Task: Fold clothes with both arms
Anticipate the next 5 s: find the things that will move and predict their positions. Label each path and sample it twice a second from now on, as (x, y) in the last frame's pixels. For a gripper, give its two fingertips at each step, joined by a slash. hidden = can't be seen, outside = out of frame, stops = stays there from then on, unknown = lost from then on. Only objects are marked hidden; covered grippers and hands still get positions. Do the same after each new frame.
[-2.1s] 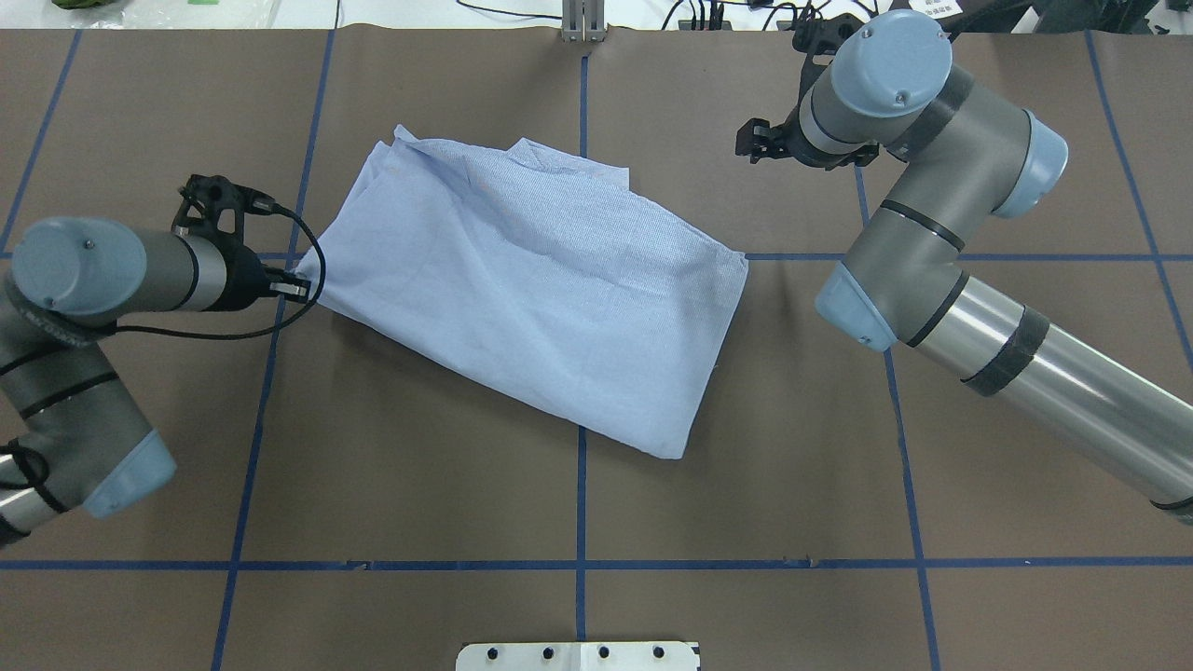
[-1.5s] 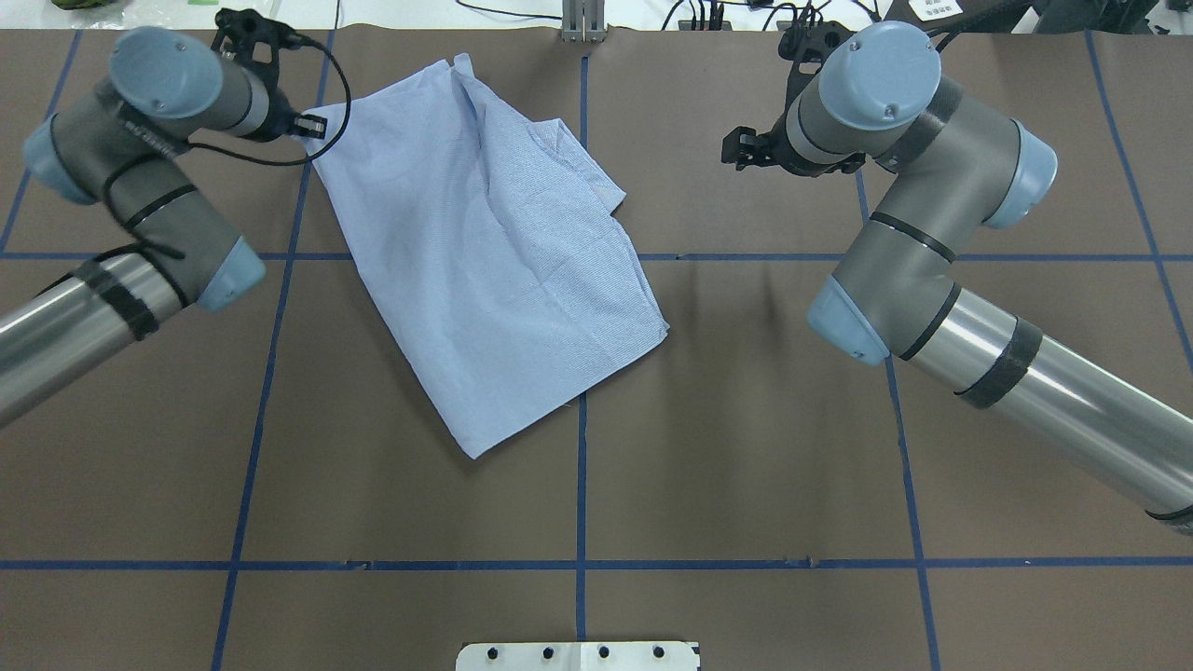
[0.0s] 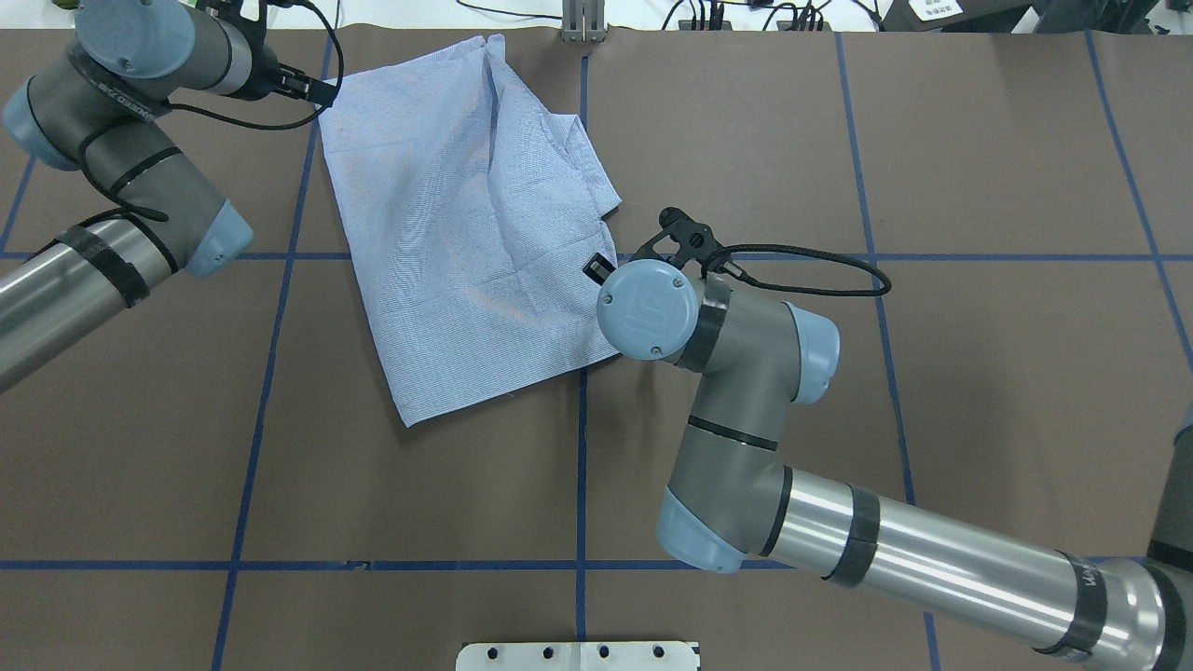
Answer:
light blue striped shirt: (474, 235) (474, 235) (474, 235) (474, 235) (479, 241) (491, 254) (501, 267) stops
robot's left gripper: (264, 72)/(326, 95) (272, 84)/(333, 107) (275, 90)/(336, 112) (274, 94)/(335, 116) (277, 92)/(338, 114) (342, 144)/(402, 156) (387, 308)/(446, 305) (409, 430)/(468, 417) (432, 457)/(470, 443) (453, 474)/(488, 461) (460, 482)/(489, 472)
robot's right gripper: (609, 280)/(660, 323) (589, 301)/(636, 342) (594, 308)/(638, 347) (608, 320)/(623, 333) (609, 318)/(611, 319) (652, 322)/(654, 323) stops

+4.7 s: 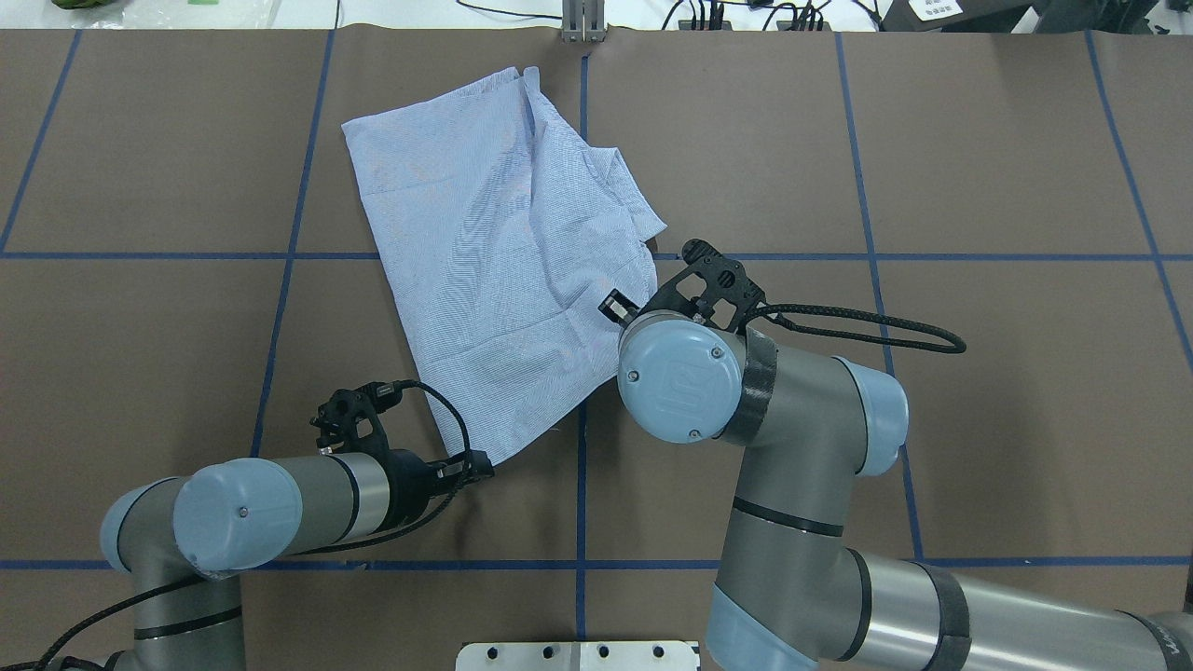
light blue striped shirt: (501, 267) (501, 267) (501, 267) (501, 267) (503, 268) (517, 279) (570, 371) (578, 397) (570, 384) (576, 363) (569, 321)
robot's left gripper: (457, 480)/(490, 467) (465, 482)/(486, 474) (464, 482)/(485, 474) (460, 474)/(481, 467) (466, 463)/(470, 462) (486, 462)/(487, 462) (487, 489)/(488, 488) (457, 476)/(458, 476) (473, 364)/(474, 364) (488, 276)/(489, 276) (465, 232)/(466, 232)
robot's right gripper: (647, 329)/(648, 330) (646, 328)/(648, 330) (648, 329)/(650, 330) (650, 329)/(651, 331) (651, 329)/(653, 331) (662, 356)/(664, 357) (710, 463)/(712, 465) (758, 471)/(761, 472) (682, 355)/(684, 357) (668, 271)/(670, 272) (656, 227)/(658, 228)

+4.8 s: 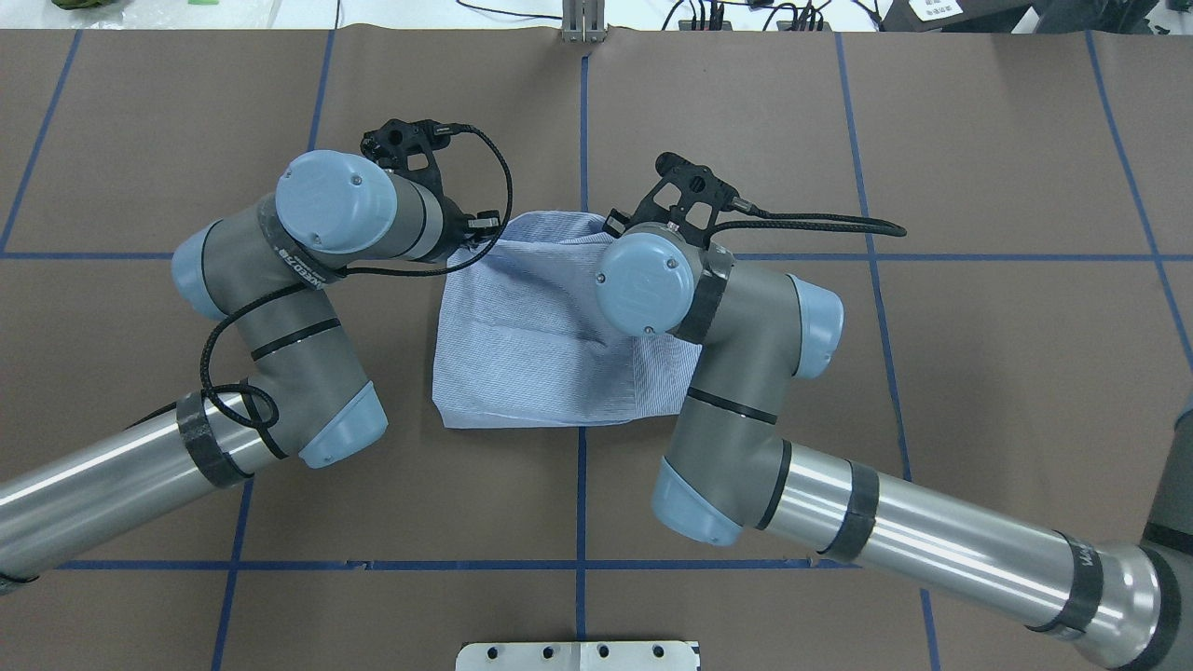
robot's left gripper: (474, 240)/(475, 240) (459, 229)/(461, 229) (409, 205)/(453, 210) (252, 178)/(319, 206) (96, 166)/(163, 206) (18, 196)/(90, 230) outside outside outside outside outside
robot's right gripper: (659, 238)/(661, 239) (657, 213)/(662, 216) (631, 161)/(689, 180) (803, 115)/(885, 115) (1155, 133)/outside outside outside outside stops

